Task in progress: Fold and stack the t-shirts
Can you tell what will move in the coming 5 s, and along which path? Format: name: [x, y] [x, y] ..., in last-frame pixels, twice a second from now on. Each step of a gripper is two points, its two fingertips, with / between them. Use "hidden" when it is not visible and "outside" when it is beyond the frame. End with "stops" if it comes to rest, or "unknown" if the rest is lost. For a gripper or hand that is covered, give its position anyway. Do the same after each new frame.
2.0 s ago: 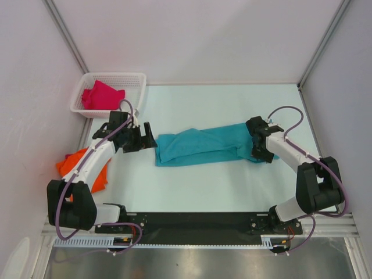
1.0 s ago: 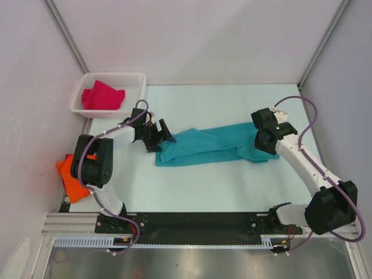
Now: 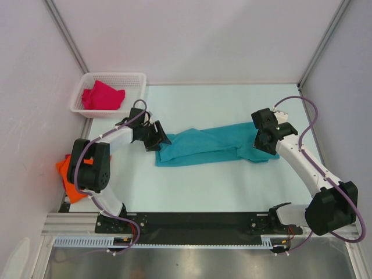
robot's left gripper: [161, 149]/[171, 143] [163, 146]/[163, 146] [159, 145]/[159, 145] [154, 143]/[158, 141] [141, 133]/[155, 125] [139, 138]/[154, 130] stops
robot's right gripper: [260, 147]/[269, 150] [260, 148]/[269, 151] [260, 148]/[269, 151] [261, 148]/[270, 151] [260, 146]/[268, 149] [264, 142]/[272, 146] [263, 143]/[272, 146] [263, 141]/[271, 144] [262, 137]/[270, 140] [265, 137]/[265, 137] [266, 134]/[266, 134]

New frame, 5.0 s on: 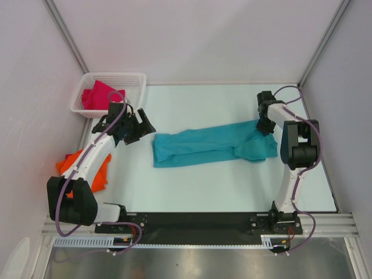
teal t-shirt: [214, 144] [218, 141] [220, 139] [222, 138] [223, 138] [223, 138] [223, 138] [223, 138] [223, 137] [224, 141] [219, 154]
robot's left gripper: [139, 138]/[154, 130] [138, 138]/[154, 130] [136, 138]/[151, 130] [135, 139]/[150, 130] [134, 139]/[148, 130] [134, 139]/[149, 131] [139, 140]/[153, 132] [164, 153]/[178, 146] [173, 149]/[173, 149] [175, 156]/[175, 156] [175, 181]/[175, 181]
robot's right gripper: [266, 135]/[266, 135] [269, 122]/[269, 122] [270, 118]/[270, 118] [273, 115]/[273, 115] [272, 114]/[272, 114] [264, 112]/[273, 115] [246, 121]/[255, 123] [232, 131]/[242, 132] [239, 133]/[249, 135] [243, 132]/[255, 134] [227, 126]/[239, 128]

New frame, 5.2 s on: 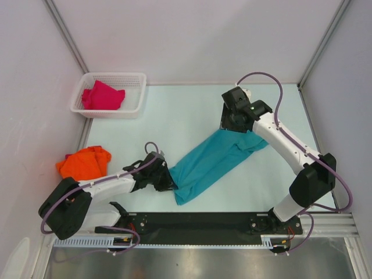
robot's left gripper: [175, 188]/[177, 187] [165, 184]/[182, 177] [157, 179]/[174, 173] [154, 178]/[171, 172] [150, 177]/[167, 171] [149, 178]/[166, 171] [147, 178]/[164, 171] stops
robot's right gripper: [224, 128]/[235, 129] [234, 137]/[245, 140] [245, 136]/[256, 140] [255, 137]/[265, 141] [257, 131]/[267, 134] [257, 130]/[267, 132] [256, 129]/[266, 131] [245, 116]/[255, 118] [239, 105]/[250, 108] [243, 122]/[253, 125] [244, 120]/[244, 120]

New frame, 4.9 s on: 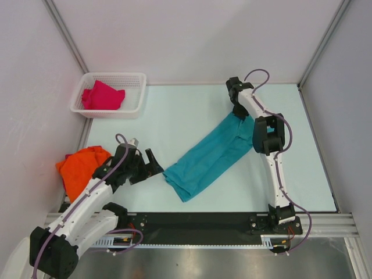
teal t-shirt: [216, 152] [209, 155] [198, 163] [198, 163] [198, 163] [198, 163] [199, 158] [202, 146] [204, 141] stops
robot's left gripper: [146, 177]/[162, 170] [147, 175]/[164, 167] [148, 174]/[164, 167] [147, 173]/[164, 165] [148, 172]/[164, 165] [149, 171]/[165, 164] [148, 171]/[163, 163] [148, 172]/[163, 163] [149, 170]/[164, 162] [163, 170]/[176, 161] [172, 183]/[186, 176]
robot's right gripper: [244, 120]/[244, 120] [235, 116]/[235, 116] [199, 121]/[199, 121] [192, 117]/[202, 117] [191, 124]/[202, 124] [193, 150]/[203, 150] [193, 145]/[204, 146] [201, 125]/[210, 128] [201, 126]/[211, 127] [199, 147]/[211, 147] [209, 176]/[221, 178]

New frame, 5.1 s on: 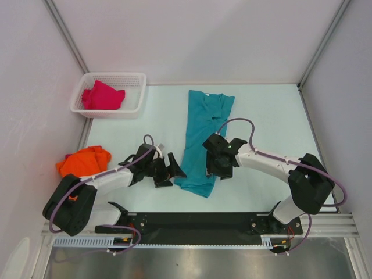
robot's left gripper: [173, 184]/[186, 176] [175, 182]/[188, 175] [179, 181]/[191, 174] [181, 182]/[186, 180] [185, 184]/[185, 184] [183, 186]/[183, 186] [182, 187]/[182, 187] [182, 187]/[182, 187] [178, 192]/[178, 192] [176, 186]/[176, 186] [182, 156]/[182, 156]
robot's right gripper: [208, 177]/[220, 178] [203, 182]/[215, 183] [204, 188]/[216, 189] [200, 191]/[212, 192] [199, 189]/[212, 190] [201, 187]/[213, 188] [202, 186]/[214, 187] [207, 187]/[207, 187] [206, 194]/[206, 194] [206, 191]/[206, 191] [211, 163]/[211, 163]

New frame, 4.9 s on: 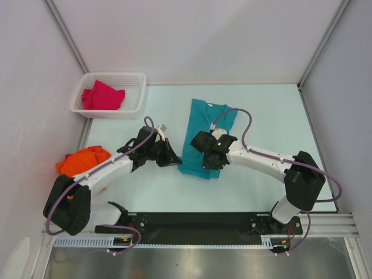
robot's left gripper: [181, 162]/[181, 162] [188, 145]/[188, 145] [180, 146]/[191, 139] [173, 150]/[186, 143] [170, 159]/[182, 153] [169, 161]/[182, 154] [168, 162]/[181, 155] stops
robot's right gripper: [210, 167]/[210, 167] [217, 151]/[217, 151] [218, 149]/[223, 150] [211, 152]/[218, 153] [209, 164]/[216, 165] [215, 148]/[222, 149] [215, 131]/[221, 131] [206, 128]/[213, 128] [200, 147]/[207, 146] [204, 131]/[211, 131] [214, 138]/[223, 137]

